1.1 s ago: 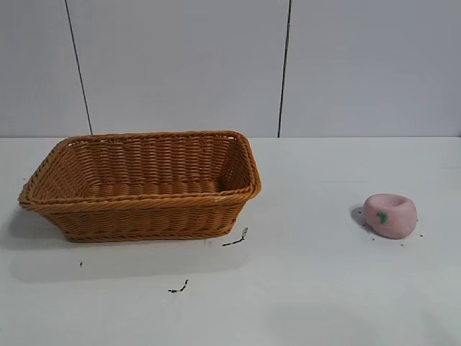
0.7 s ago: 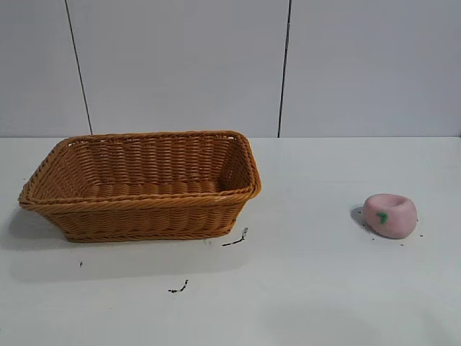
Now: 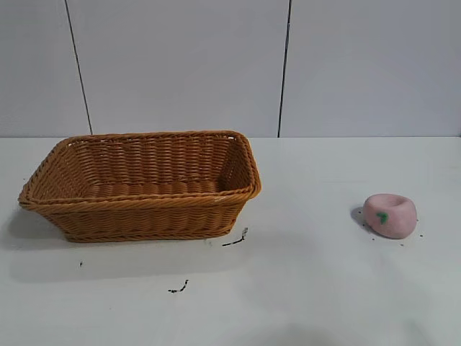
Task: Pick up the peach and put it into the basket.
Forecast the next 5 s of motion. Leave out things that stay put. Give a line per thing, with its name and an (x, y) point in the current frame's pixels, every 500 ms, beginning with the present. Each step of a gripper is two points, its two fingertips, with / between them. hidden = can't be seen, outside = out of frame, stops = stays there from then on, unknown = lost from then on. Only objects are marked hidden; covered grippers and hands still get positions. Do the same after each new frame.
pink peach with green leaf: (390, 216) (390, 216) (390, 216) (390, 216) (384, 206) (349, 146) (314, 86) (274, 44) (197, 130) (170, 164) (167, 173)
black robot gripper: outside outside (374, 138)/(450, 137) (361, 207)/(429, 202) (351, 211)/(414, 207) (324, 150)/(371, 147) (298, 90)/(329, 86) (265, 47)/(282, 43) (189, 134)/(203, 128) (195, 141)/(219, 137) (240, 112)/(279, 108)

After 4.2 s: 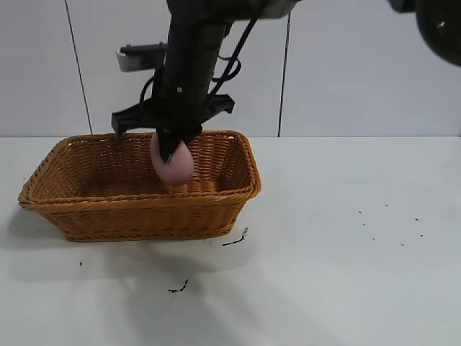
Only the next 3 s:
pink peach with green leaf: (172, 158) (169, 167) (166, 175) (164, 184) stops
black robot gripper: (165, 161)/(178, 156) (210, 132)/(238, 127) (255, 103)/(299, 99) (299, 73)/(359, 71) (344, 67)/(408, 70) (396, 28)/(455, 31) outside

